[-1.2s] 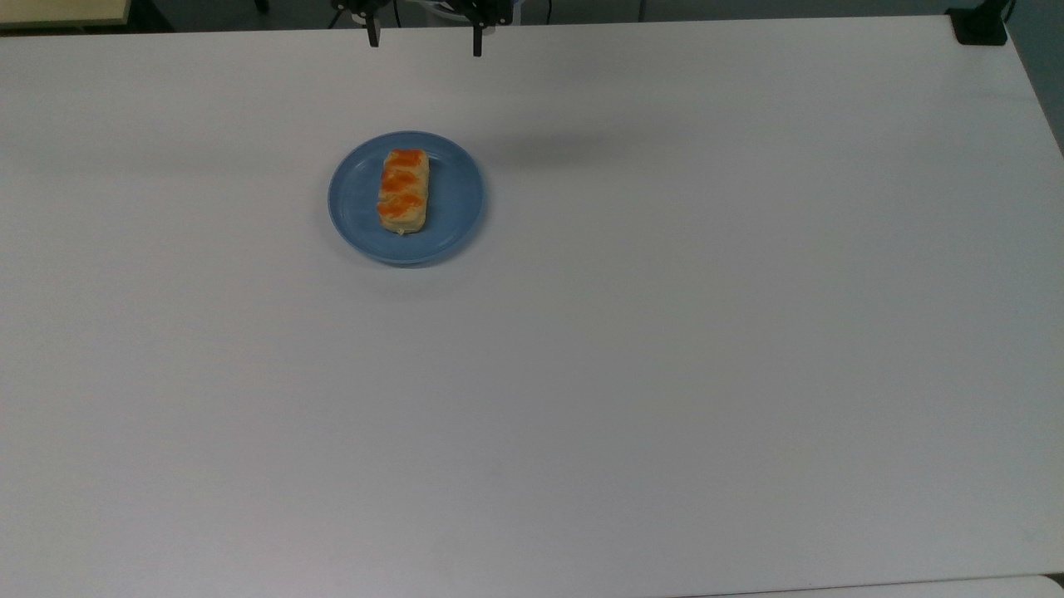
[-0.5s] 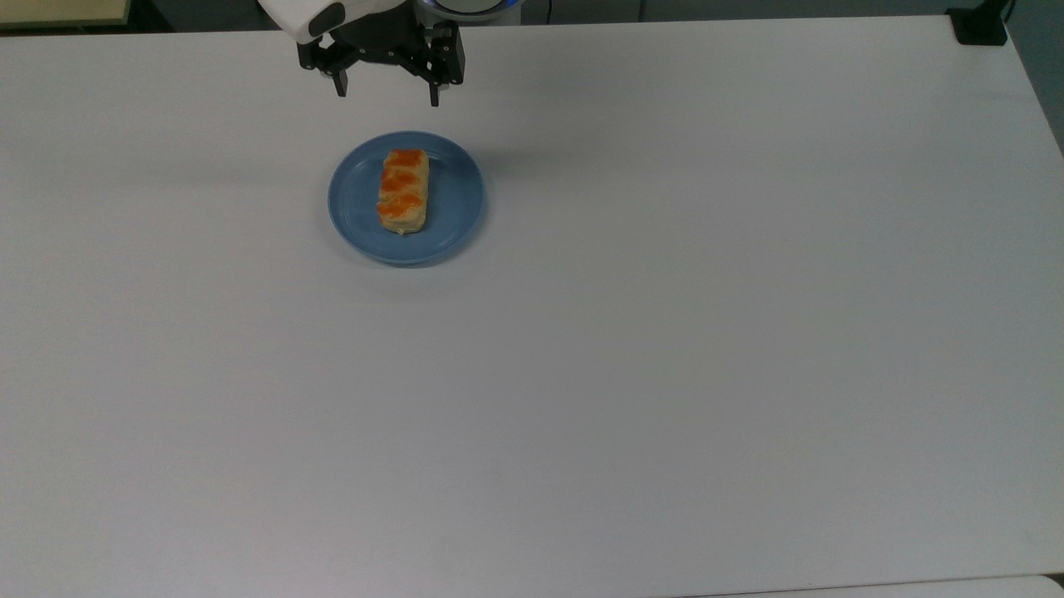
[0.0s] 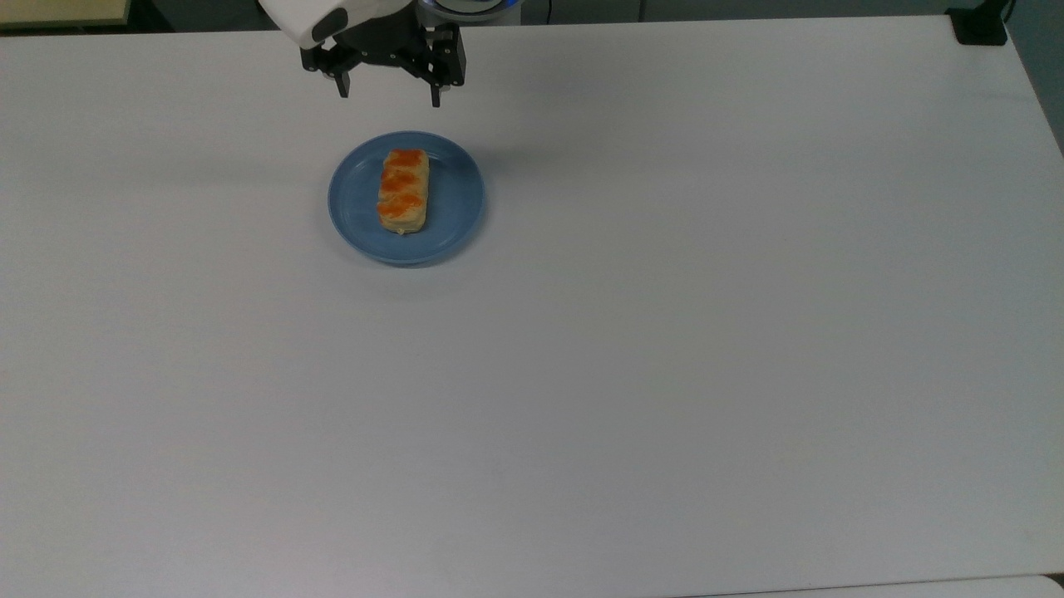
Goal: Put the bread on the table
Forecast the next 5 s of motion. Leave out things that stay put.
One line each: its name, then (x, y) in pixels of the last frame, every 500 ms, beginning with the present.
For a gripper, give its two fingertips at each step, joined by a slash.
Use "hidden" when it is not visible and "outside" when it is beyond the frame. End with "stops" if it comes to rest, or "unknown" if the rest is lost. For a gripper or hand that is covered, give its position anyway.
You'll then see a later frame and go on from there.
bread roll with browned top: (402, 191) (402, 191) (402, 191) (403, 191) (404, 185) (376, 175) (293, 184) (246, 197) (243, 208) stops
gripper: (349, 90)/(433, 98) (349, 151)/(423, 159) (358, 176)/(427, 183) (380, 190)/(430, 194) (394, 187)/(414, 188) (396, 172)/(418, 173) (261, 175)/(284, 172) (226, 211)/(263, 207) (233, 209)/(313, 212) (413, 111)/(503, 121) (420, 30)/(514, 37)

